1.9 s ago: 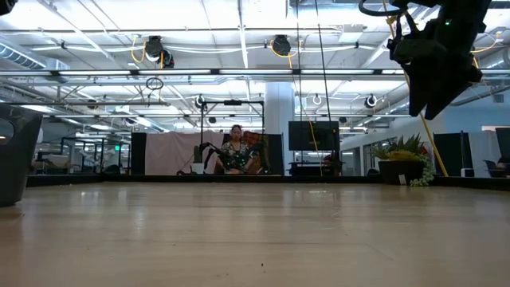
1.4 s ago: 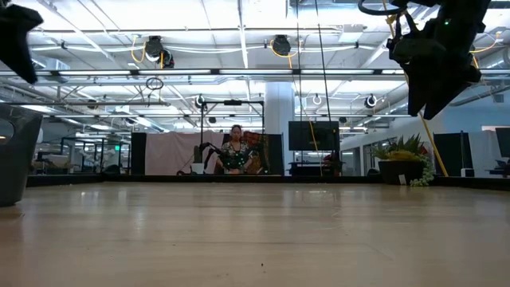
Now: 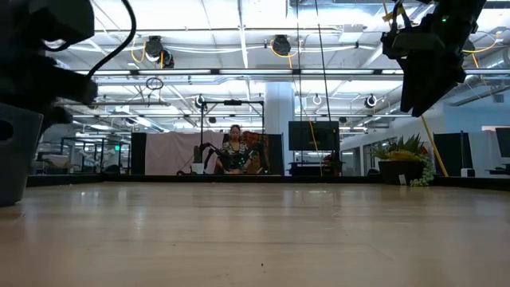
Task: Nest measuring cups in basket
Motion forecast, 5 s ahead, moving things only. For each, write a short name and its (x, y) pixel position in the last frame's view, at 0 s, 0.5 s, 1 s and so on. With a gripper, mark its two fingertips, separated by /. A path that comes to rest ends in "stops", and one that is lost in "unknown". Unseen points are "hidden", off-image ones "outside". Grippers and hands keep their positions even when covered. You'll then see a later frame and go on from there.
robot's left gripper: (22, 172)/(22, 172) outside outside outside outside outside outside outside outside outside outside

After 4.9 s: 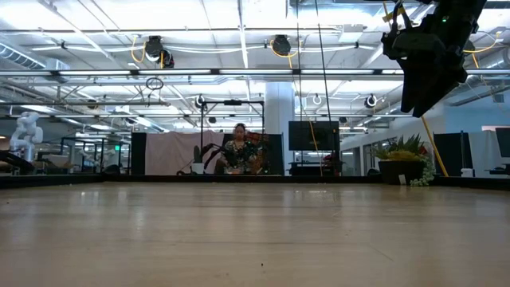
robot's left gripper: outside outside outside outside (81, 109)/(80, 109) (169, 44)/(169, 43) (119, 55)/(118, 55) (113, 70)/(113, 70) (117, 80)/(117, 80) (117, 78)/(117, 78) (120, 51)/(120, 51)
robot's right gripper: (403, 111)/(415, 116) (404, 111)/(415, 116) (404, 111)/(416, 116) (404, 111)/(416, 116) (386, 105)/(399, 110) (355, 21)/(356, 29) (393, 32)/(393, 32) (402, 67)/(402, 67) (400, 69)/(400, 69) (398, 81)/(398, 81) (398, 81)/(398, 81)

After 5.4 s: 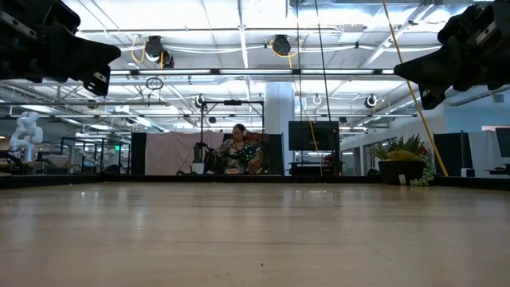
robot's left gripper: (118, 51)/(118, 51) (88, 44)/(88, 44) (101, 55)/(101, 55) (105, 49)/(104, 48) (105, 58)/(103, 57) stops

